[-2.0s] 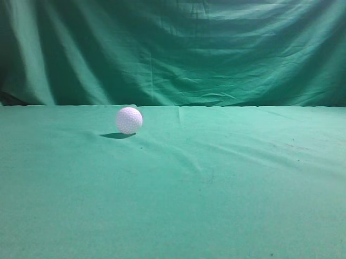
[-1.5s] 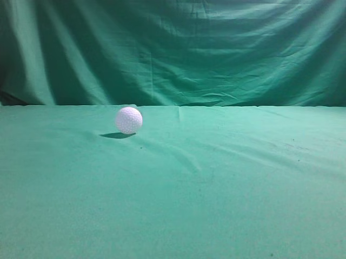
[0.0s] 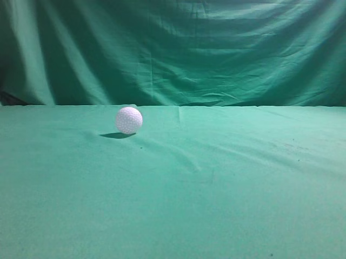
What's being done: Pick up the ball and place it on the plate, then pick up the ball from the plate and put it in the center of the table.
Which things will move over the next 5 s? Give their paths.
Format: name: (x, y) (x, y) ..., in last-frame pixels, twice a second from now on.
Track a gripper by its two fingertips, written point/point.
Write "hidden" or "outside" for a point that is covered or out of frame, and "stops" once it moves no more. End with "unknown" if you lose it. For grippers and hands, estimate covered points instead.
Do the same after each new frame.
white perforated ball: (129, 120) (129, 120) (129, 120) (129, 120) (129, 120) (129, 120) (127, 120) (122, 101) (120, 66) hidden hidden
left gripper: outside outside outside (71, 49)/(84, 44) (98, 85)/(125, 85) (116, 116)/(153, 120) (116, 128)/(146, 133) (114, 111)/(137, 113) (111, 78)/(136, 77) outside outside

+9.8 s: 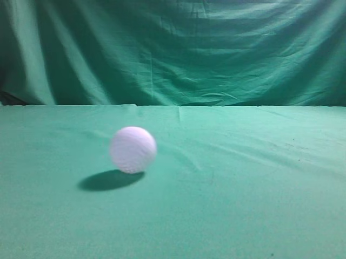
white perforated ball: (133, 150) (221, 156) (264, 156) (274, 160) (272, 160) (272, 160) (270, 161) (231, 117) (154, 30) (122, 95) (108, 119)
right gripper: outside outside outside outside outside (245, 138)/(304, 127) (232, 172)/(291, 157) (203, 132)/(249, 123) (131, 37)/(171, 42) (103, 104)/(137, 102) (91, 131)/(124, 125)

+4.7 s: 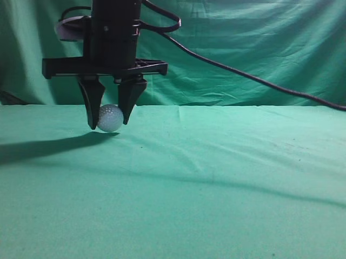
right gripper: (92, 128)/(125, 124) (90, 128)/(126, 122) (91, 82)/(137, 79) outside outside outside outside outside outside outside outside

